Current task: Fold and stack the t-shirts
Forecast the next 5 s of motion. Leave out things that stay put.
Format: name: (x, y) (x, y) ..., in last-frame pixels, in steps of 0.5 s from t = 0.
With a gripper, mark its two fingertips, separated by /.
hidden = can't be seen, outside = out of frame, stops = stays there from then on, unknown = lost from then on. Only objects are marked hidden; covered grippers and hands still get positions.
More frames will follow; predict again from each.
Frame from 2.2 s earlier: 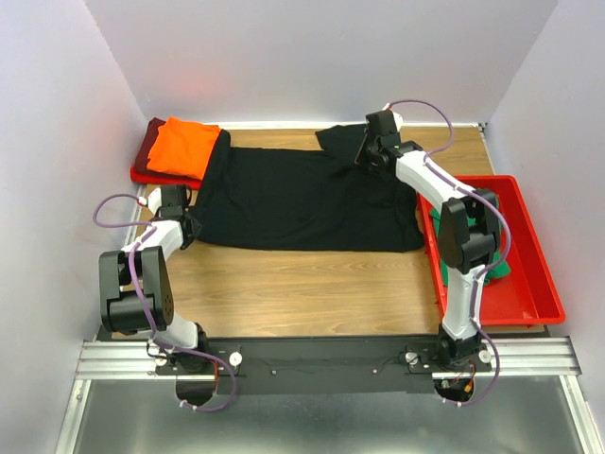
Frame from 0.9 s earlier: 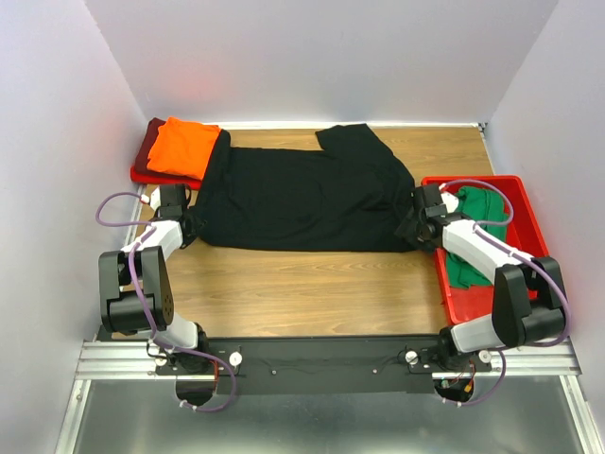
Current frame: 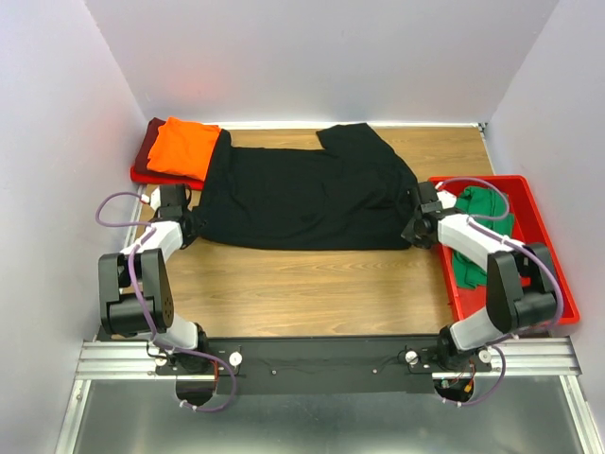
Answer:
black t-shirt: (313, 195) (313, 201) (316, 217) (314, 225) stops
robot's left gripper: (198, 231)/(198, 231) (194, 234)/(194, 234) (191, 241)/(193, 239) (179, 219)/(190, 208) (205, 207)/(212, 201) (197, 226)/(205, 221) (192, 235)/(200, 229) (189, 230)/(196, 224) (186, 232)/(192, 227) (189, 230)/(189, 230) (186, 219)/(186, 219)
robot's right gripper: (411, 240)/(411, 240) (421, 234)/(421, 234) (419, 251)/(423, 253) (408, 237)/(424, 245) (378, 216)/(393, 220) stops

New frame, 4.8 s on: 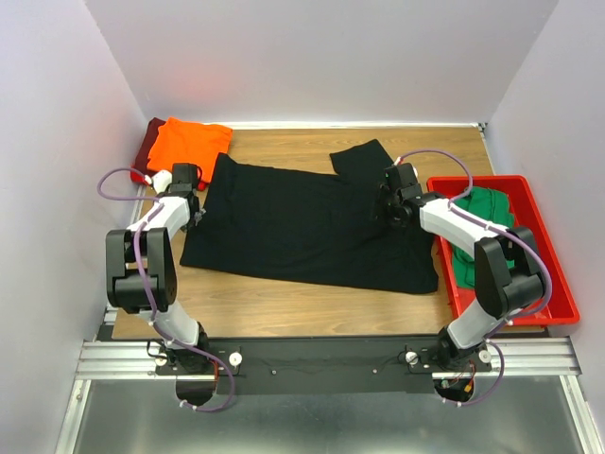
robot's left gripper: (187, 223)/(187, 223) (188, 218)/(188, 218) (191, 215)/(191, 215) (191, 215)/(191, 215) (191, 215)/(191, 215) (191, 211)/(191, 211) (190, 214)/(195, 210) (204, 208)/(211, 204) (230, 245)/(234, 243) (233, 243)/(235, 242) (227, 263)/(229, 262)
robot's right gripper: (372, 217)/(387, 220) (377, 213)/(395, 217) (381, 218)/(396, 222) (391, 219)/(391, 219) (403, 214)/(403, 214) (405, 223)/(405, 223) (404, 227)/(406, 227) (378, 215)/(398, 220) (349, 252)/(368, 252) (351, 269)/(369, 269) (354, 275)/(372, 276)

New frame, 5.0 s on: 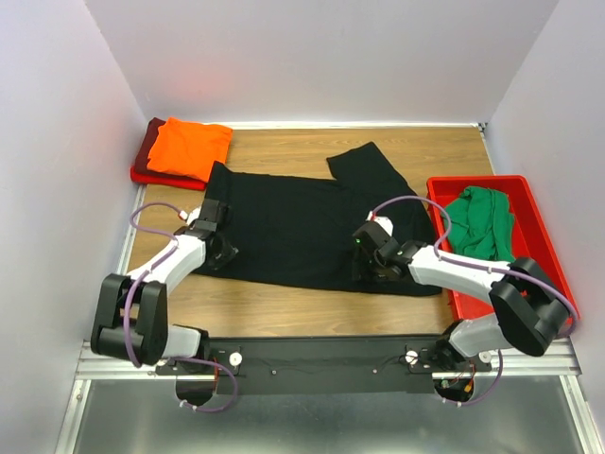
black t-shirt: (315, 229) (315, 233) (315, 233) (314, 238) (311, 249) stops
robot's left gripper: (228, 262)/(229, 260) (227, 226)/(228, 225) (233, 229)/(235, 227) (229, 242)/(231, 239) (223, 243)/(226, 241) (208, 189)/(212, 184) (203, 178)/(209, 173) (204, 178)/(210, 174) (206, 179)/(211, 175) stops
robot's right gripper: (354, 275)/(372, 275) (353, 279)/(370, 279) (318, 240)/(335, 239) (316, 245)/(333, 243) (312, 264)/(329, 260) (317, 216)/(335, 215) (325, 204)/(343, 204) (327, 207)/(345, 207) stops

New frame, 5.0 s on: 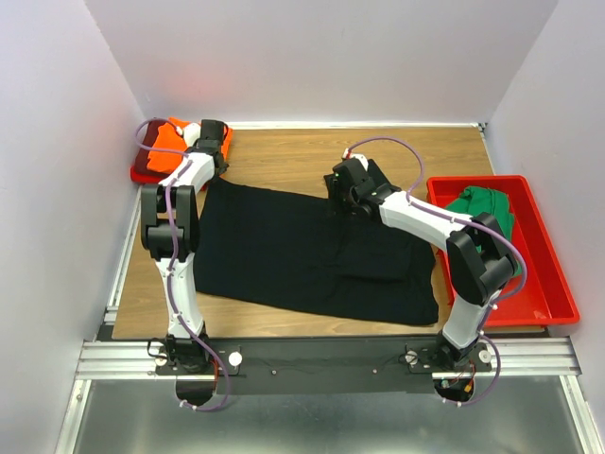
black t-shirt: (311, 250) (311, 250) (311, 250) (311, 250) (311, 250) (309, 230) (308, 224) (308, 227) (308, 235) (308, 240) (308, 241)
robot's left gripper: (210, 176)/(213, 173) (213, 176)/(213, 176) (213, 177)/(213, 177) (217, 179)/(217, 179) (215, 176)/(215, 176) (196, 169)/(196, 169) (197, 163)/(197, 163) (193, 172)/(193, 172) (189, 184)/(189, 184) (184, 204)/(184, 204) (185, 209)/(185, 209)
robot's right gripper: (330, 209)/(347, 209) (335, 208)/(352, 208) (379, 175)/(395, 181) (376, 170)/(388, 174) (378, 174)/(378, 174) (379, 145)/(379, 145) (385, 149)/(385, 149) (396, 168)/(396, 168) (402, 193)/(402, 193) (402, 207)/(402, 207) (402, 221)/(402, 221)

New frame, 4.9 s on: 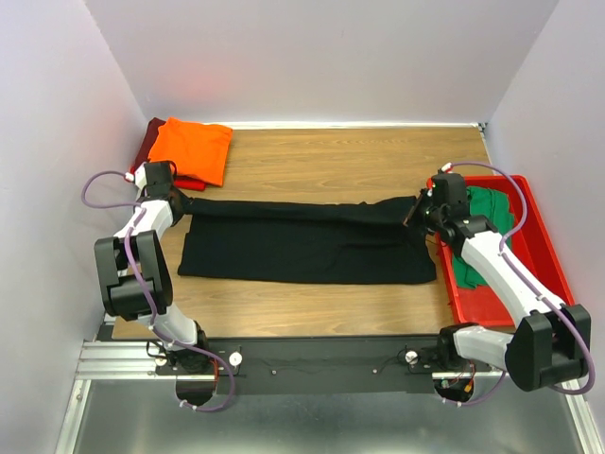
robot's left gripper: (185, 207)/(185, 207) (185, 215)/(185, 215) (183, 216)/(183, 216) (182, 219)/(182, 219) (181, 225)/(186, 219) (204, 207)/(209, 203) (276, 209)/(279, 207) (311, 213)/(314, 213) (326, 227)/(329, 226) stops
robot's right gripper: (402, 219)/(402, 219) (402, 230)/(402, 230) (402, 235)/(402, 235) (403, 237)/(403, 237) (398, 245)/(410, 252) (384, 229)/(397, 235) (372, 215)/(384, 220) (360, 204)/(372, 207) (358, 207)/(369, 210) (359, 213)/(362, 214) (360, 214)/(360, 214)

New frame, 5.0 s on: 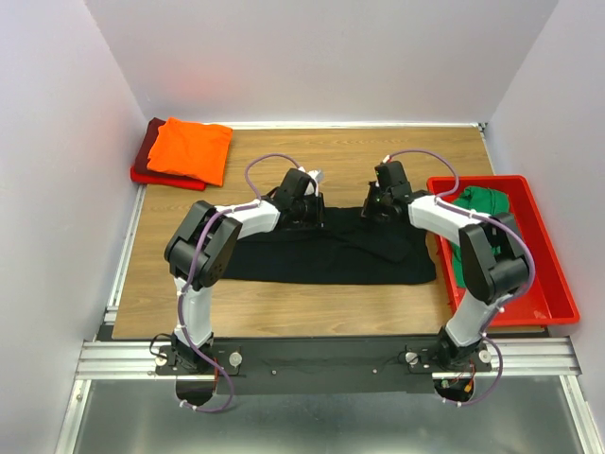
robot's left gripper: (328, 228)/(331, 228) (328, 230)/(331, 230) (328, 231)/(331, 231) (329, 231)/(331, 231) (328, 231)/(331, 231) (330, 220)/(333, 221) (332, 216)/(335, 216) stops
robot's right gripper: (360, 214)/(360, 214) (355, 221)/(355, 221) (343, 240)/(343, 240) (338, 248)/(338, 248) (353, 233)/(361, 234) (391, 227)/(399, 230) (402, 225)/(411, 229) (404, 220)/(406, 221) (407, 221)/(407, 221) (406, 235)/(406, 235) (405, 234)/(409, 236)

